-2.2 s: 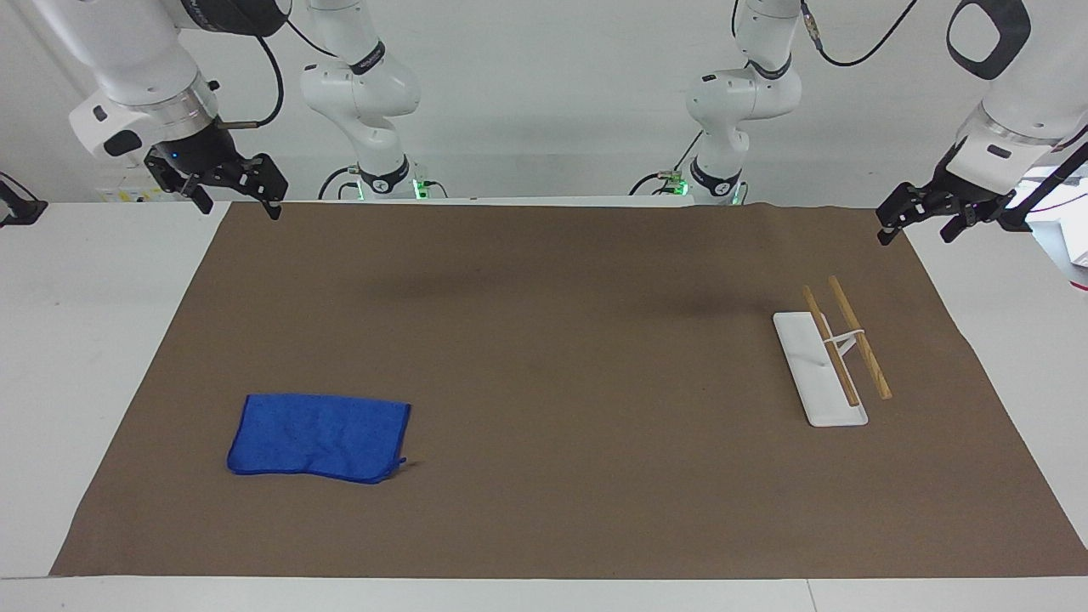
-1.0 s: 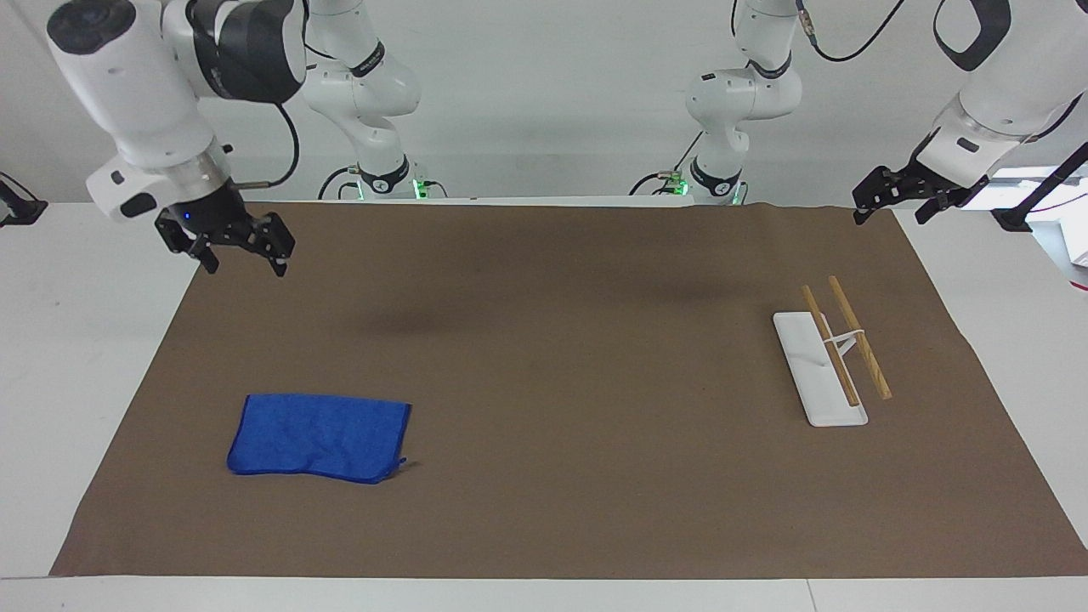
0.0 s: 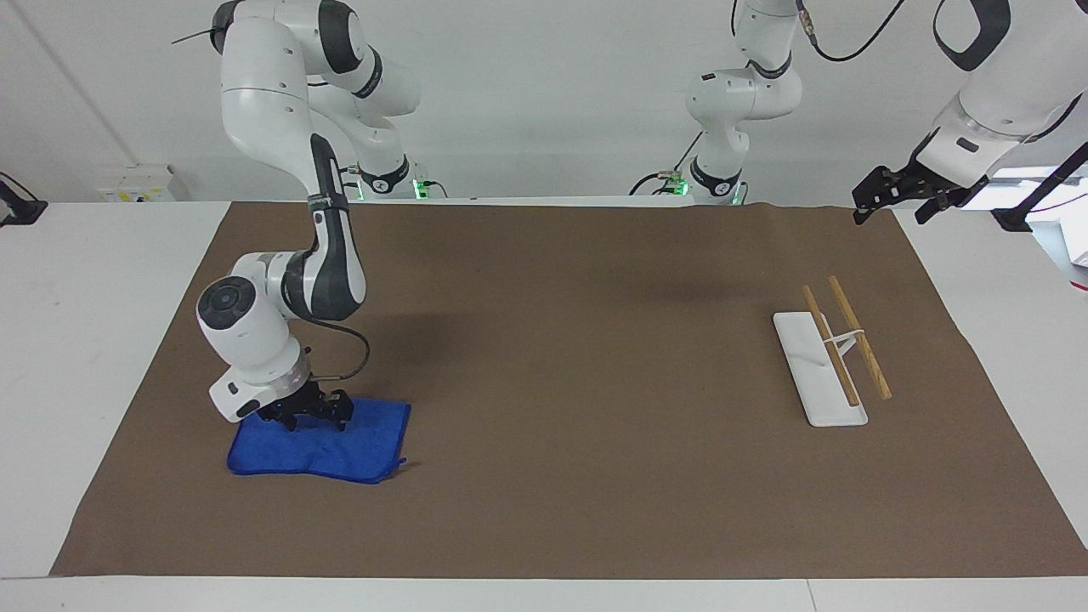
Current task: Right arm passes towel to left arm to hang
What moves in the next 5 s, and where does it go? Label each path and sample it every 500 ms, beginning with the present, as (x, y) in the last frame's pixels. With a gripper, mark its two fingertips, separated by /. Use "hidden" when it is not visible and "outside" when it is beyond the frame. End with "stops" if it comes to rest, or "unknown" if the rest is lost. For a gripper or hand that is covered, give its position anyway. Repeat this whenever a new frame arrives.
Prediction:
blue towel: (320, 437) (320, 437) (334, 430) (375, 412) (485, 354) (565, 311) (610, 299) (620, 286) stops
robot's left gripper: (862, 218)/(919, 217) (862, 218)/(919, 217) (862, 218)/(919, 217) (862, 218)/(919, 217) (858, 219)/(915, 218) (757, 236)/(805, 219) (736, 241)/(778, 220) (736, 241)/(778, 220) (724, 243)/(760, 218) (700, 230)/(733, 201) (667, 270)/(682, 237)
robot's right gripper: (295, 427)/(341, 427) (305, 427)/(340, 425) (320, 421)/(326, 421) (365, 390)/(370, 390) (483, 337)/(487, 338) (560, 291)/(563, 293) (598, 286)/(601, 289) (613, 266)/(615, 269) stops

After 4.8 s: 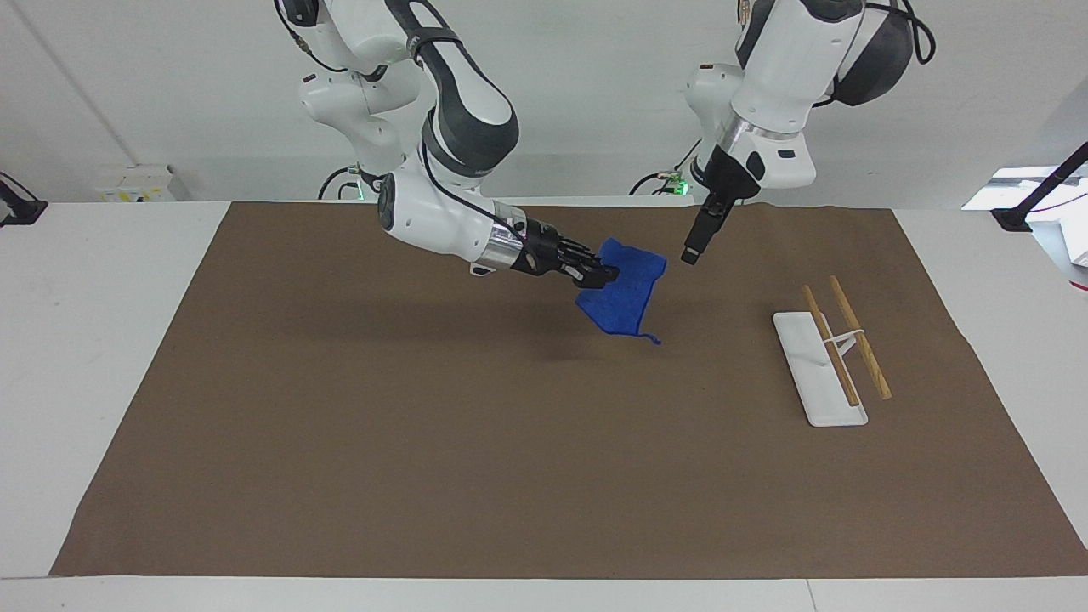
blue towel: (622, 289) (619, 289) (624, 289) (627, 289) (628, 289) (632, 289) (634, 290) (643, 309) (681, 306) (748, 314) (781, 322)
robot's left gripper: (690, 261)/(708, 229) (665, 275)/(678, 242) (666, 285)/(671, 259) (662, 285)/(667, 259) (663, 281)/(665, 263) (669, 275)/(669, 273) (676, 283)/(676, 282) (683, 280)/(683, 279) (713, 272)/(714, 271) (762, 276)/(763, 275) (816, 292)/(817, 291)
robot's right gripper: (615, 272)/(617, 276) (613, 273)/(616, 277) (619, 274)/(621, 277) (626, 271)/(629, 274) (625, 272)/(628, 275) (626, 271)/(628, 274) (623, 269)/(630, 277) (583, 282)/(614, 294) (482, 318)/(527, 324) (293, 307)/(350, 313) (234, 220)/(298, 232)

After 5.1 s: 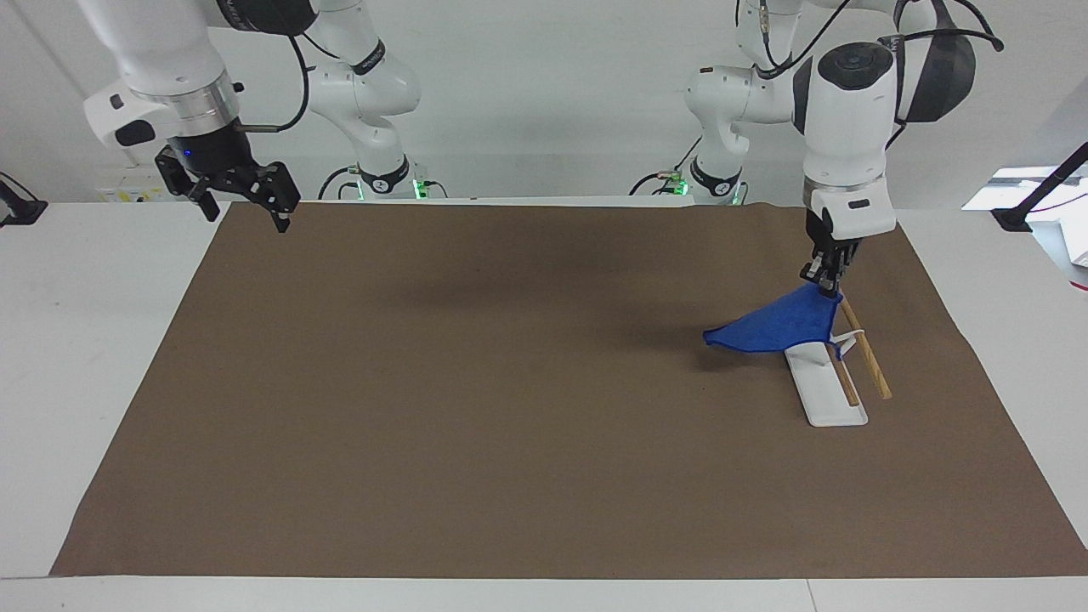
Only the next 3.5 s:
blue towel: (785, 323) (836, 331) (860, 338) (867, 341) (851, 347) (841, 347) stops
robot's left gripper: (830, 294)/(831, 293) (889, 298)/(889, 297) (940, 301)/(940, 300) (954, 312)/(954, 311) (920, 320)/(920, 319) (908, 321)/(913, 315) (925, 315)/(951, 282) (888, 217)/(933, 196)
robot's right gripper: (219, 217)/(284, 228) (183, 217)/(247, 220) (192, 219)/(257, 221) stops

